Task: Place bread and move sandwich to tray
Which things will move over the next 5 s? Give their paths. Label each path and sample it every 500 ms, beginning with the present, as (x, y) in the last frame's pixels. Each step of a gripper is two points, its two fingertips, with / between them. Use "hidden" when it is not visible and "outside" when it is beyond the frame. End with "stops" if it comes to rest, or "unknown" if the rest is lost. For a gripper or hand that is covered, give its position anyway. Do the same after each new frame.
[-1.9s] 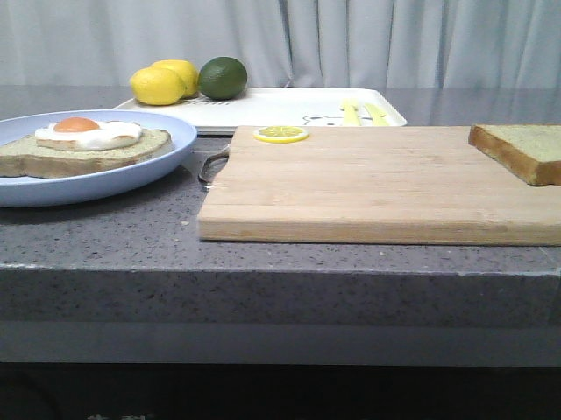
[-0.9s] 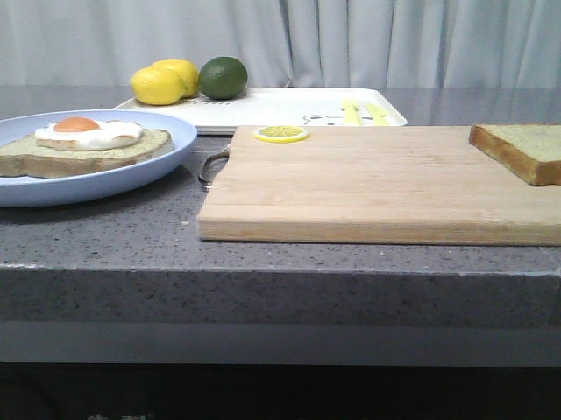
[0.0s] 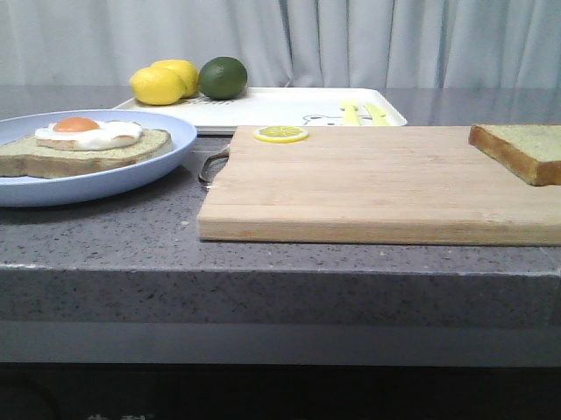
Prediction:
plain bread slice: (538, 152) (538, 152) (538, 152) (538, 152) (538, 152) (536, 152) (535, 152) (529, 145) (528, 118) (465, 5) hidden

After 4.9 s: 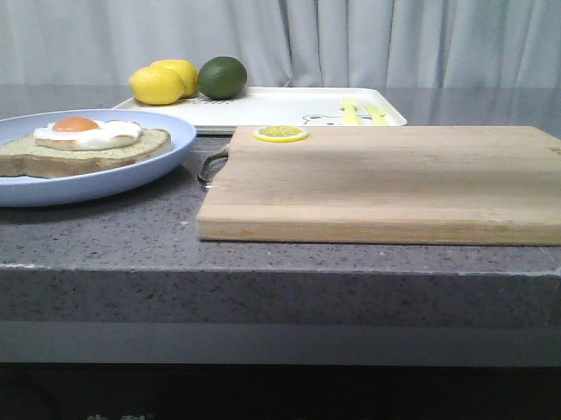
plain bread slice: hidden hidden (16, 11) (43, 59) (56, 85) (67, 103) (76, 115) stops
robot's right gripper: outside outside outside (117, 14)/(122, 26) (127, 49)/(137, 68) (120, 53)/(141, 86) (198, 15)/(224, 45) outside outside outside outside

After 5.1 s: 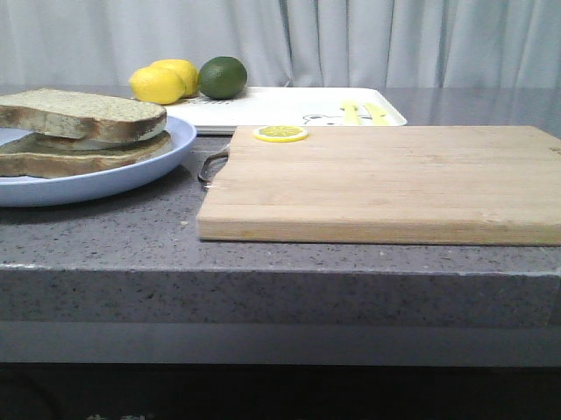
plain bread slice: (76, 115) (76, 115) (76, 115) (86, 96) (143, 41) (211, 15) (212, 47) (208, 55) (209, 70) (210, 75) (210, 75)
light blue plate: (70, 158) (70, 158) (69, 157) (79, 137) (132, 75) (197, 41) (209, 81) (205, 89) (205, 101) stops
bread slice with fried egg: (81, 150) (81, 150) (80, 150) (88, 131) (140, 69) (206, 36) (217, 77) (213, 84) (213, 93) stops
robot's left gripper: outside outside outside outside (16, 30)/(18, 28) (119, 27)/(121, 25) (132, 85)/(133, 83) (128, 84)/(130, 82) (121, 90)/(137, 73) (110, 55)/(132, 33) outside

